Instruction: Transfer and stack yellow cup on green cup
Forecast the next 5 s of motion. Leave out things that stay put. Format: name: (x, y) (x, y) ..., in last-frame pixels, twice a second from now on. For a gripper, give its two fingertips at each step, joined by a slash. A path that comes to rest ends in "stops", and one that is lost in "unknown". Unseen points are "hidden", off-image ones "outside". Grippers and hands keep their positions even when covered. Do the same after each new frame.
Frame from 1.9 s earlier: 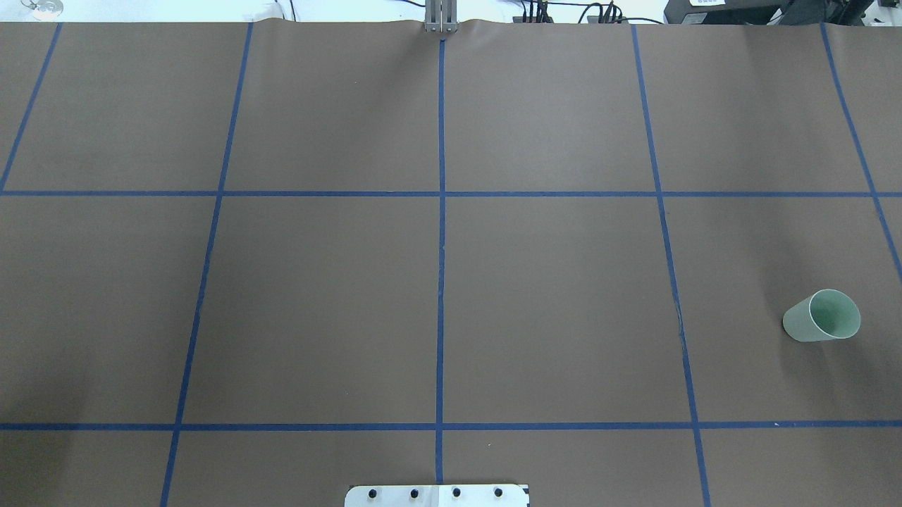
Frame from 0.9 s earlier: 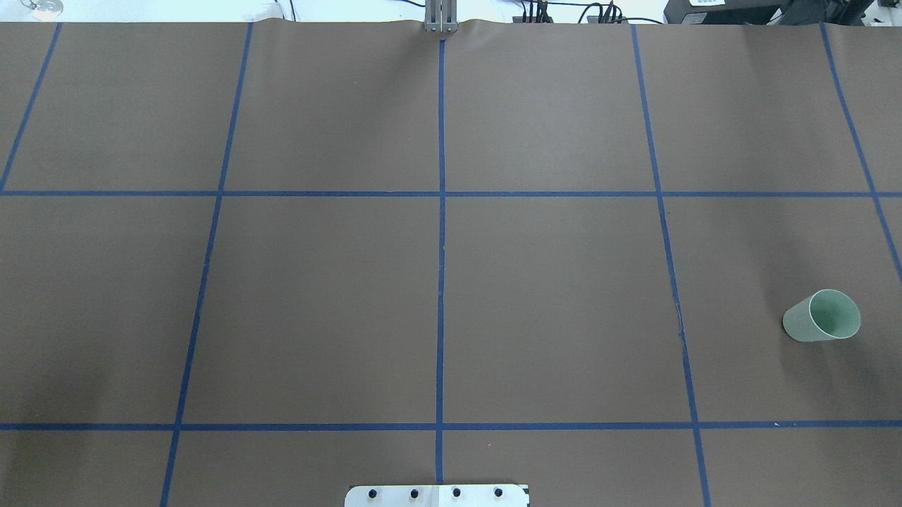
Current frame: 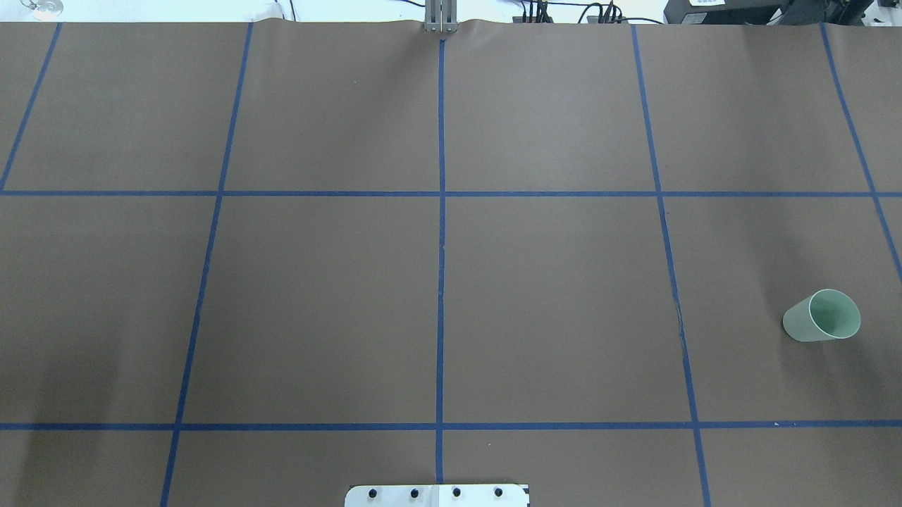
yellow cup: hidden hidden hidden hidden hidden (222, 32) (373, 58) (421, 87) (455, 112) (469, 122) (478, 126)
robot's left gripper: outside outside outside outside (105, 72)/(149, 57) (233, 44)/(278, 40) (360, 57)/(403, 62) (420, 90)/(463, 101) (439, 107)/(478, 129) (460, 113)/(497, 143) (464, 115)/(501, 145)
robot's right gripper: outside outside outside outside (893, 155)/outside (868, 142)/outside (792, 135)/(841, 120) (672, 107)/(721, 94) (588, 64)/(642, 63) (532, 60)/(588, 66) (499, 58)/(556, 65)

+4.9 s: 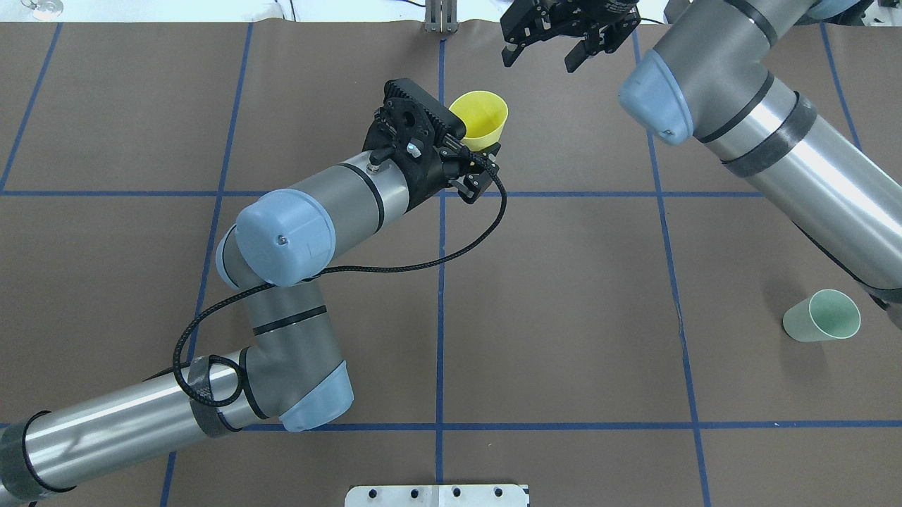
yellow cup: (478, 125) (480, 126) (482, 127) (481, 127) (481, 127) (481, 127) (481, 128) (481, 128) (476, 127) (512, 111) (554, 94)
robot's left gripper: (463, 115)/(500, 145) (465, 117)/(502, 146) (466, 117)/(503, 146) (465, 117)/(502, 147) (466, 116)/(503, 146) (467, 116)/(504, 146) (466, 118)/(503, 147) (467, 119)/(504, 148) (464, 117)/(508, 152) (457, 114)/(508, 155) (427, 126)/(476, 167)
robot's right gripper: (507, 59)/(564, 66) (480, 71)/(537, 79) (468, 100)/(521, 105) (471, 106)/(524, 110) (476, 110)/(528, 113) (476, 111)/(523, 114) (485, 115)/(507, 116) (486, 115)/(506, 116) (493, 116)/(498, 116) (501, 116)/(503, 116) (576, 82)/(578, 83)

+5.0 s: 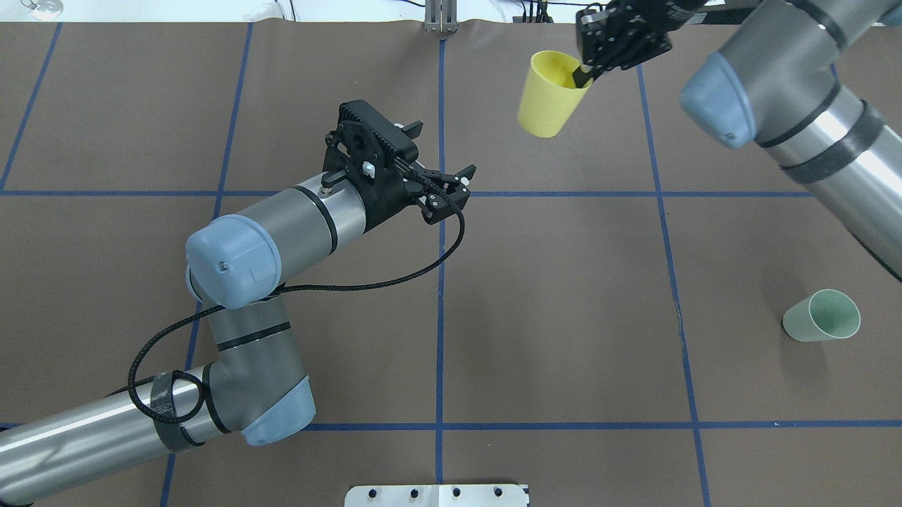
yellow cup: (554, 94) (668, 150) (781, 206) (860, 245) (858, 255) (862, 277) (865, 292) (858, 294) (847, 300) (834, 312) (830, 313)
robot's left gripper: (427, 126)/(476, 167) (359, 118)/(408, 147) (297, 119)/(345, 129) (224, 93)/(275, 101) (124, 45)/(179, 61) (80, 26)/(135, 47) (78, 25)/(133, 46) (77, 22)/(132, 43) (72, 15)/(128, 37) (63, 8)/(121, 29) (56, 8)/(115, 29)
robot's right gripper: (576, 82)/(578, 83) (732, 105)/(734, 105) (848, 208)/(850, 208) (883, 241)/(885, 240) (876, 248)/(879, 248) (876, 270)/(878, 270) (884, 288)/(886, 288) (868, 288)/(870, 288) (866, 290)/(868, 289) (856, 295)/(866, 293) (842, 292)/(884, 283)

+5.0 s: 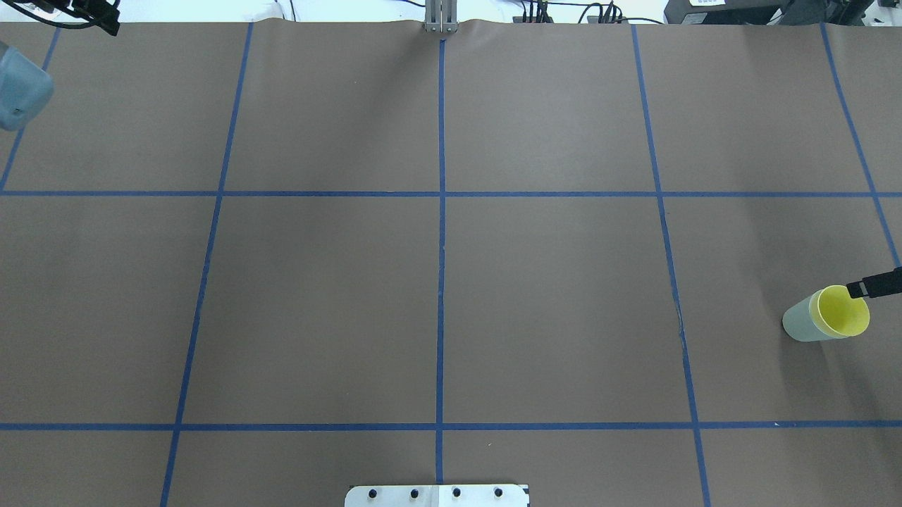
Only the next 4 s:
robot's left gripper: (56, 8)/(115, 29) outside/(44, 33) outside outside outside outside outside outside outside
robot's right gripper: (842, 292)/(884, 283) (855, 226)/outside (889, 176)/outside outside outside outside outside outside outside

